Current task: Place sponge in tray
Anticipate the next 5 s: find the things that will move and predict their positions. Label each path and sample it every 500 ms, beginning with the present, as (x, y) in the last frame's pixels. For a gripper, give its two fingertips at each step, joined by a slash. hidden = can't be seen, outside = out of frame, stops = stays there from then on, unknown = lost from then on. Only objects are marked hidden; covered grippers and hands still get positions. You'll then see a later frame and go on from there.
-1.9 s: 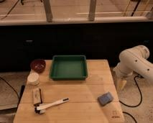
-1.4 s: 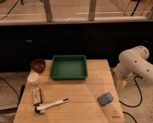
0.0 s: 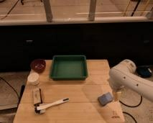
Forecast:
robot's right gripper: (116, 100)/(109, 82) (114, 102)/(106, 85) (113, 105)/(105, 88) (111, 107)/(102, 91) (110, 108)/(101, 92) (110, 109)/(100, 93) (110, 109)/(101, 94) (110, 110)/(101, 95) (110, 110)/(101, 95) (109, 108)/(103, 97) (108, 103)/(107, 101)

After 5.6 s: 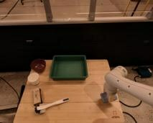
blue sponge: (109, 97) (107, 93) (105, 90) (104, 87) (103, 82) (102, 79) (102, 75) (100, 72) (97, 70) (94, 69) (91, 68)
robot's right gripper: (107, 96)/(106, 95) (105, 93)/(104, 91) (103, 91)/(102, 88) (103, 87)/(102, 85) (101, 83)/(101, 82) (100, 79)/(100, 78) (100, 75)/(100, 74) (99, 72)/(98, 71) (95, 70)/(95, 69) (92, 69)/(91, 68) (88, 68)/(88, 67)

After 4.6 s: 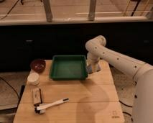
blue sponge: (93, 68) (90, 67) (86, 67) (83, 66) (82, 65) (81, 65) stops
robot's right gripper: (91, 68)/(91, 68) (88, 67)/(87, 67) (84, 67)/(84, 66) (81, 66)/(80, 65) (79, 66)/(79, 65) stops

